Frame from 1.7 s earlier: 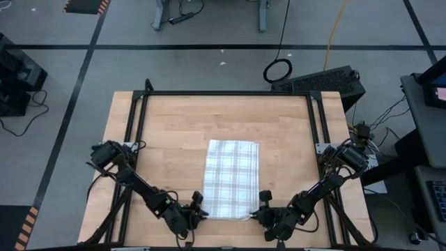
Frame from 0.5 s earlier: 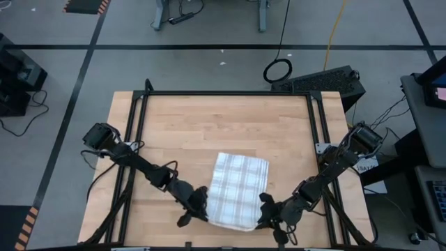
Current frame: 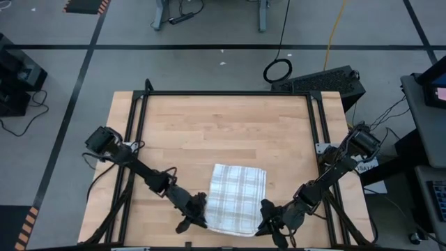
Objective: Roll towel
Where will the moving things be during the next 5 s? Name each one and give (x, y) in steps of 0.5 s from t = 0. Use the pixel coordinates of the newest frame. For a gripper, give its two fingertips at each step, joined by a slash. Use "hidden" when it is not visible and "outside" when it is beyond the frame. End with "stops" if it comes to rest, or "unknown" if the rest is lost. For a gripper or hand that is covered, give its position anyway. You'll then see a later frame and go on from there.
white plaid towel: (236, 199) (238, 194) stops
robot's left gripper: (206, 228)/(205, 229) (211, 216)/(211, 217) (212, 212)/(212, 213) (213, 211)/(213, 211) (214, 210)/(214, 211) (214, 210)/(214, 212) (214, 199)/(211, 206) (213, 217)/(210, 225) (216, 201)/(215, 205) stops
robot's right gripper: (257, 236)/(257, 236) (260, 225)/(260, 225) (260, 220)/(260, 218) (265, 222)/(264, 214) (263, 231)/(261, 223) (255, 217)/(255, 210) (255, 214)/(256, 207) (255, 213)/(256, 207) (256, 215)/(256, 208) (259, 225)/(258, 211) (258, 229)/(256, 215)

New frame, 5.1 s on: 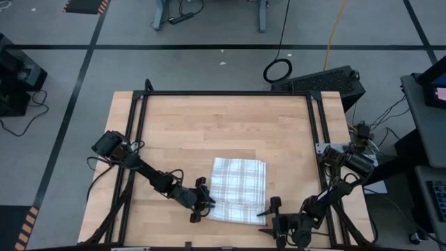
robot's left gripper: (215, 203)/(214, 207) (215, 203)/(214, 207) (215, 203)/(214, 207) (215, 202)/(215, 206) (214, 202)/(213, 207) (210, 211)/(207, 221) (213, 208)/(209, 226) (213, 206)/(210, 224) (213, 201)/(211, 219) (211, 202)/(211, 212) (210, 213)/(210, 214)
robot's right gripper: (258, 229)/(257, 216) (258, 223)/(257, 214) (258, 227)/(257, 210) (255, 225)/(256, 206) (255, 223)/(256, 205) (254, 223)/(255, 205) (254, 222)/(255, 205) (254, 222)/(256, 205) (254, 222)/(256, 205) (254, 217)/(255, 206) (255, 214)/(255, 213)

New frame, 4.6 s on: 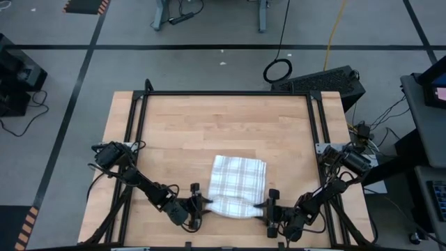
white plaid towel: (237, 187) (239, 187) (242, 187) (244, 188) (243, 186) (242, 184) (245, 181) stops
robot's left gripper: (211, 203)/(211, 211) (210, 213)/(210, 214) (212, 205)/(212, 208) (214, 198)/(215, 200) (214, 198)/(215, 200) (215, 197)/(216, 198) (216, 195)/(217, 196) (218, 196)/(218, 202) (217, 194)/(215, 211) (222, 195)/(220, 209) (223, 202)/(223, 203)
robot's right gripper: (254, 216)/(255, 207) (256, 213)/(256, 211) (259, 217)/(259, 216) (264, 222)/(263, 214) (268, 223)/(268, 205) (257, 219)/(258, 203) (257, 210)/(258, 206) (260, 207)/(261, 207) stops

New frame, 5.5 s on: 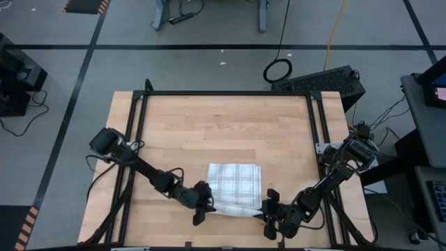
robot's left gripper: (215, 209)/(215, 210) (217, 204)/(217, 205) (218, 202)/(219, 203) (218, 204)/(218, 205) (212, 218)/(212, 219) (211, 213)/(211, 215) (206, 208)/(206, 217) (206, 212)/(203, 226) (214, 218)/(211, 229) (216, 204)/(213, 220) (218, 199)/(216, 213)
robot's right gripper: (254, 215)/(254, 214) (261, 213)/(262, 206) (257, 221)/(258, 206) (251, 205)/(252, 202) (251, 216)/(251, 216) (249, 214)/(249, 213) stops

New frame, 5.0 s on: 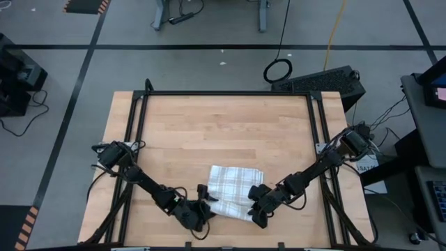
robot's left gripper: (218, 199)/(216, 213) (217, 201)/(216, 210) (215, 203)/(215, 212) (213, 205)/(213, 214) (209, 208)/(208, 217) (200, 201)/(200, 215) (204, 209)/(203, 222) (209, 201)/(208, 212) (211, 200)/(210, 210) stops
robot's right gripper: (249, 213)/(249, 212) (261, 206)/(261, 194) (256, 222)/(256, 205) (246, 214)/(247, 198) (243, 211)/(243, 203) (242, 210)/(243, 207) (242, 210)/(242, 207) (242, 210)/(243, 207) (242, 211)/(243, 208) (252, 214)/(253, 203) (254, 217)/(254, 201)

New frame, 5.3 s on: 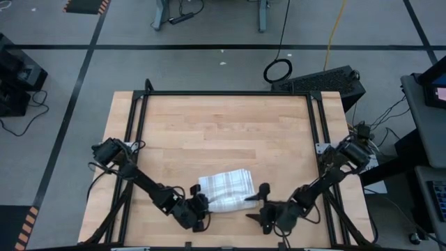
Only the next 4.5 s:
robot's left gripper: (210, 206)/(210, 212) (209, 206)/(210, 211) (206, 199)/(207, 214) (204, 199)/(205, 216) (208, 198)/(208, 213) (209, 192)/(211, 206) (208, 188)/(210, 198) (207, 193)/(208, 199) (206, 199)/(206, 205) (203, 205)/(203, 211)
robot's right gripper: (246, 213)/(245, 199) (245, 209)/(243, 194) (244, 206)/(243, 191) (244, 205)/(243, 191) (244, 205)/(243, 191) (245, 205)/(243, 191) (245, 205)/(243, 191) (249, 209)/(247, 192) (247, 213)/(246, 196) (236, 207)/(237, 196)

